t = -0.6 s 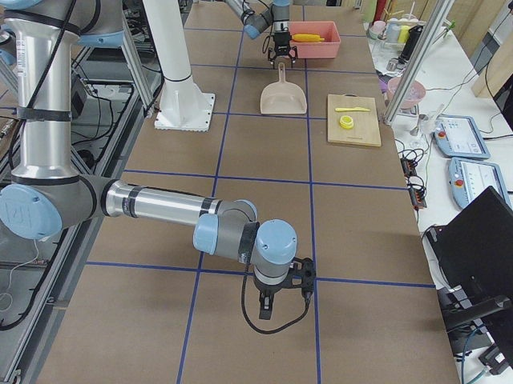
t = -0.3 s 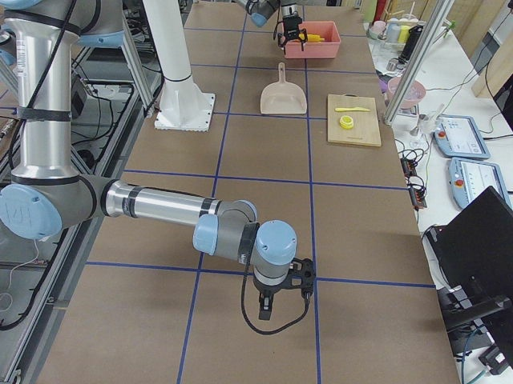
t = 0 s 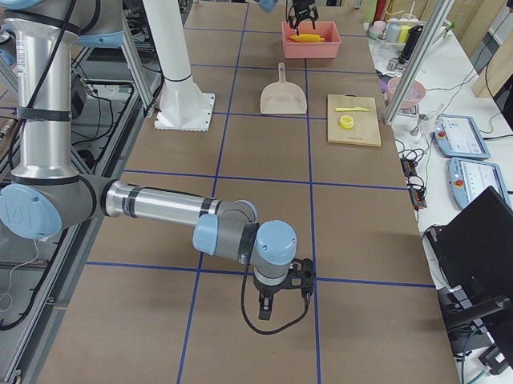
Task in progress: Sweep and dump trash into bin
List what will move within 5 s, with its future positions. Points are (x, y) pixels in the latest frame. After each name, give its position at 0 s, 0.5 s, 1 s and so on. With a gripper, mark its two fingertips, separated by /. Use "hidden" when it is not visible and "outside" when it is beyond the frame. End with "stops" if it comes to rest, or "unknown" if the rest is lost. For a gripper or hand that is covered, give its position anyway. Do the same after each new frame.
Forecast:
robot's left gripper: (310, 34)/(296, 40) (304, 9)/(294, 17) outside/(281, 5) outside/(278, 1) outside/(270, 3) outside/(270, 1) outside stops
robot's right gripper: (267, 280)/(264, 311) (267, 280)/(264, 311) (267, 279)/(264, 311) (267, 279)/(265, 311) (273, 271)/(268, 302) (272, 269)/(266, 300) (274, 263)/(270, 294) (276, 260)/(272, 291) (277, 260)/(275, 291) (278, 258)/(275, 289) (278, 256)/(276, 286)

